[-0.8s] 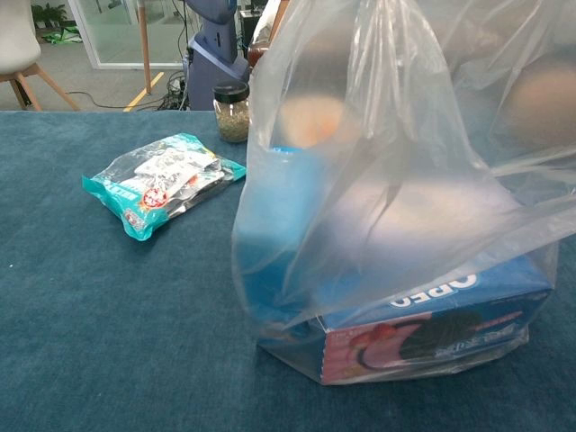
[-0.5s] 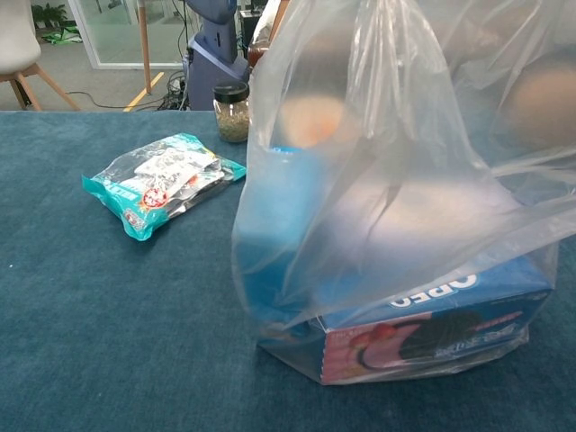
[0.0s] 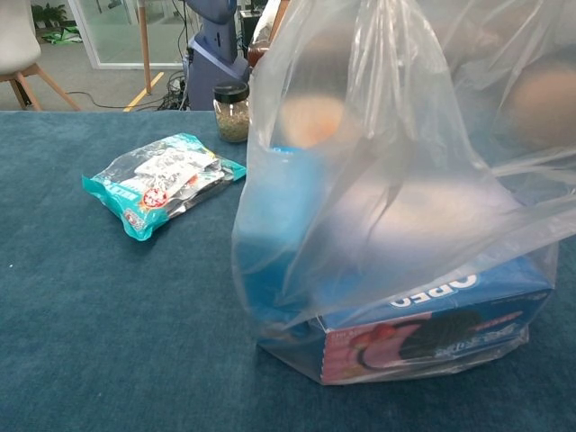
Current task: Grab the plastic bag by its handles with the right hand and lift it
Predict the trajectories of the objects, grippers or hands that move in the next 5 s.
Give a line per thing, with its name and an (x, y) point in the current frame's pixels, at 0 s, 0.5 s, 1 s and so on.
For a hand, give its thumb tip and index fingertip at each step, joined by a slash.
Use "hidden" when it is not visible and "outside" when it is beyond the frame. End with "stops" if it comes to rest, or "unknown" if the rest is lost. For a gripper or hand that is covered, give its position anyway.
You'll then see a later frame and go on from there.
black five-fingered robot hand: outside outside outside outside (574, 0)/(565, 0) (574, 0)/(553, 10) (574, 19)/(507, 37) (574, 44)/(431, 63) (558, 53)/(367, 48) (538, 13)/(335, 8) (520, 0)/(307, 7)

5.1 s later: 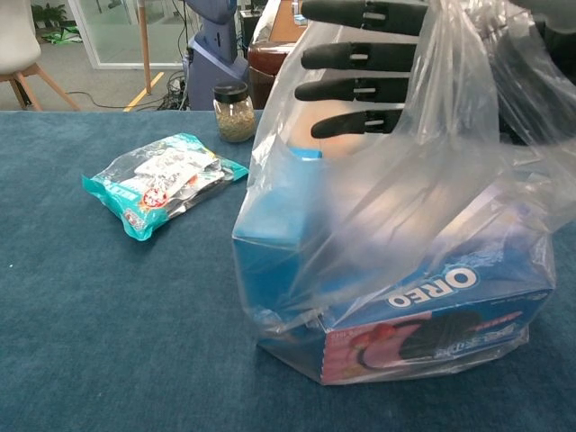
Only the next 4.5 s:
clear plastic bag of snack boxes: (409, 185) (407, 183) (411, 181) (416, 180) (420, 179) (425, 178) (427, 178) (426, 175) (417, 167) (406, 158)
black five-fingered robot hand: (516, 0)/(301, 9) (495, 0)/(284, 0) outside outside outside outside outside outside outside outside

